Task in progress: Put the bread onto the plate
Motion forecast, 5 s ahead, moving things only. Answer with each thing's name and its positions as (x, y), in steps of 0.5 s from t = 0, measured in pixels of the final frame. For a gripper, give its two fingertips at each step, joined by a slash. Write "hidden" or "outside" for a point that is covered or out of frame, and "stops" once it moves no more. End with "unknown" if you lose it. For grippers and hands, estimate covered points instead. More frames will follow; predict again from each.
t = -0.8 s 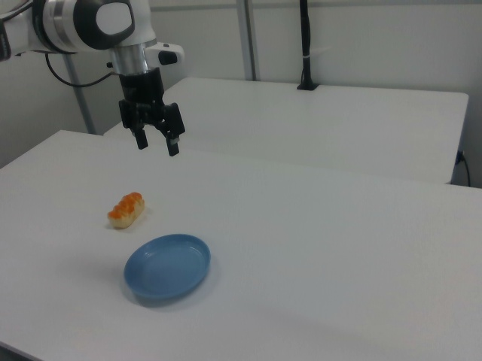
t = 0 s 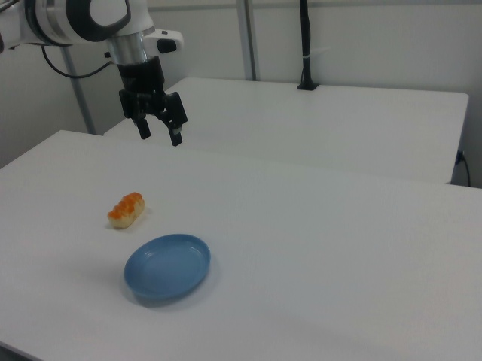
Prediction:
toasted bread roll: (127, 210) (127, 210) (127, 210) (127, 210) (127, 210) (127, 210) (127, 210) (127, 210) (137, 207) (147, 209) (153, 230)
gripper: (177, 144)/(148, 138) (177, 143)/(149, 138) (177, 143)/(148, 138) (177, 144)/(148, 138) (168, 148)/(139, 143) (146, 168)/(118, 165) (139, 205)/(113, 203) (136, 216)/(120, 214) (130, 192)/(121, 191) (159, 229)/(146, 227) (174, 265)/(154, 263)

